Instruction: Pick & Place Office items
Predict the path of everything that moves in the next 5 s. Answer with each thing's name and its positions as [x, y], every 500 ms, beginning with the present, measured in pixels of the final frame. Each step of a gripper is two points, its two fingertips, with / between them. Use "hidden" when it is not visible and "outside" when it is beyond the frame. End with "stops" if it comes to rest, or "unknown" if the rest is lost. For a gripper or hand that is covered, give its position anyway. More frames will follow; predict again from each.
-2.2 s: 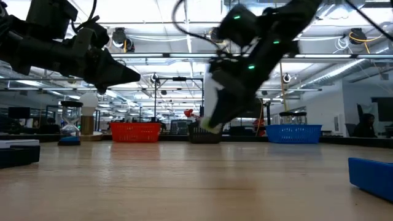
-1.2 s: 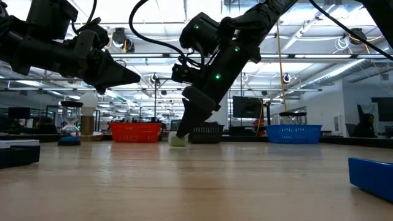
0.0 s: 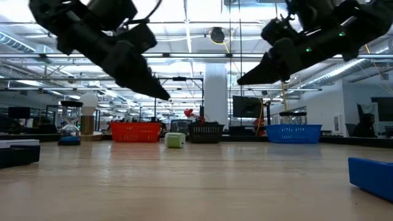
green and white pencil sharpener: [175, 140] [175, 140] [174, 138] [161, 123] [132, 96] [123, 120] hidden hidden hidden hidden hidden
robot's left gripper: [171, 99]/[170, 98] [185, 119]/[182, 121] [182, 138]/[180, 143] [164, 117]/[166, 119] [131, 101]/[138, 101] [124, 122]/[132, 123] [124, 130]/[132, 131] [123, 130]/[133, 131] [133, 115]/[143, 117] [135, 124]/[135, 124] [144, 128]/[144, 128]
robot's right gripper: [237, 82]/[237, 82] [243, 73]/[243, 73] stops

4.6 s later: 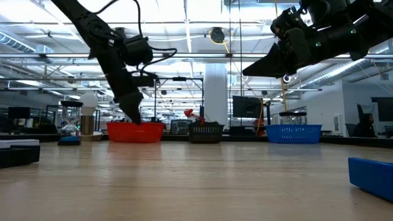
robot's left gripper: [140, 125]/[140, 125] [142, 128]/[142, 128] [112, 126]/[112, 127] [107, 125]/[107, 125] [111, 125]/[111, 125] [133, 99]/[134, 99] [153, 82]/[153, 81] [141, 54]/[141, 54] [99, 70]/[99, 69] [80, 84]/[80, 81] [71, 98]/[75, 94]

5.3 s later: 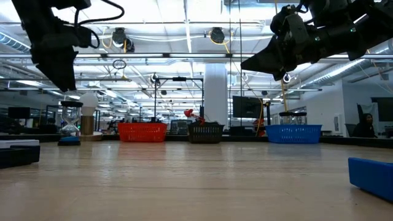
hourglass with blue sand: [71, 123] [71, 123] [71, 123] [87, 110] [163, 90] [179, 103] [194, 117] [203, 125] stops
robot's left gripper: [67, 92]/[74, 91] [70, 100]/[78, 102] [72, 112]/[77, 115] [86, 101]/[91, 102] [161, 83]/[168, 80] [200, 101]/[206, 100] [203, 113]/[209, 114] [199, 106]/[207, 105] [179, 78]/[179, 78] [150, 70]/[150, 70] [136, 48]/[136, 47]

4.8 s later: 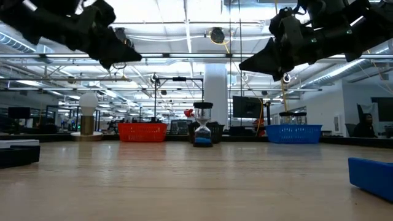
hourglass with blue sand: [203, 125] [203, 125] [203, 125] [203, 125] [201, 125] [199, 125] [207, 131] [217, 137] [220, 134] [216, 128] [210, 120]
robot's left gripper: [142, 58]/[142, 57] [129, 62]/[129, 61] [129, 63]/[128, 62] [129, 63]/[128, 63] [129, 64]/[128, 63] [129, 64]/[128, 63] [129, 64]/[128, 63] [129, 64]/[128, 63] [129, 64]/[128, 63] [129, 63]/[128, 62] [127, 60]/[127, 58]
robot's right gripper: [239, 66]/[239, 66] [231, 58]/[231, 58] [209, 36]/[209, 36] [214, 71]/[218, 74] [205, 89]/[216, 94] [191, 105]/[203, 108] [190, 102]/[202, 105] [206, 129]/[225, 128] [218, 138]/[230, 137] [219, 145]/[227, 144] [200, 114]/[206, 119]

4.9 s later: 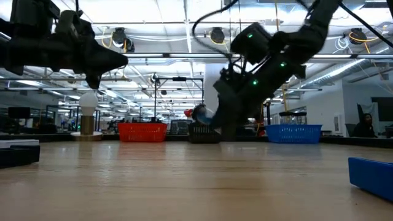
hourglass with blue sand: [213, 122] [196, 113] [185, 108] [177, 105] [180, 111] [184, 116] [189, 120] [194, 123] [195, 124] [195, 124] [203, 111]
robot's left gripper: [128, 60]/[128, 58] [133, 75]/[132, 71] [148, 108]/[150, 106] [163, 104]/[163, 104] [167, 100]/[167, 100] [167, 99]/[167, 99] [166, 96]/[166, 96] [139, 85]/[139, 85] [135, 88]/[135, 88] stops
robot's right gripper: [208, 128]/[215, 131] [189, 120]/[194, 123] [169, 116]/[173, 118] [168, 114]/[173, 117] [170, 121]/[175, 123] [172, 131]/[178, 132] [184, 133]/[193, 133] [218, 77]/[228, 87] [196, 90]/[209, 94] [185, 111]/[197, 111] [187, 118]/[195, 117]

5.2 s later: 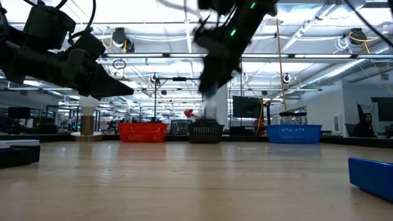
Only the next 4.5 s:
hourglass with blue sand: [209, 102] [274, 80] [279, 97] [284, 114] [284, 122] [285, 126] stops
black-capped hourglass: [287, 126] [287, 126] [291, 126] [296, 126] stops
black-capped hourglass: [300, 126] [300, 126] [304, 127] [309, 127] stops
robot's right gripper: [200, 93]/[206, 95] [266, 75]/[274, 74] [275, 103]/[283, 102] [277, 110]/[286, 108] [275, 115]/[283, 113] [271, 116]/[281, 114] [284, 93]/[294, 91] [331, 111]/[331, 111] [326, 126]/[326, 126] [323, 121]/[323, 121]

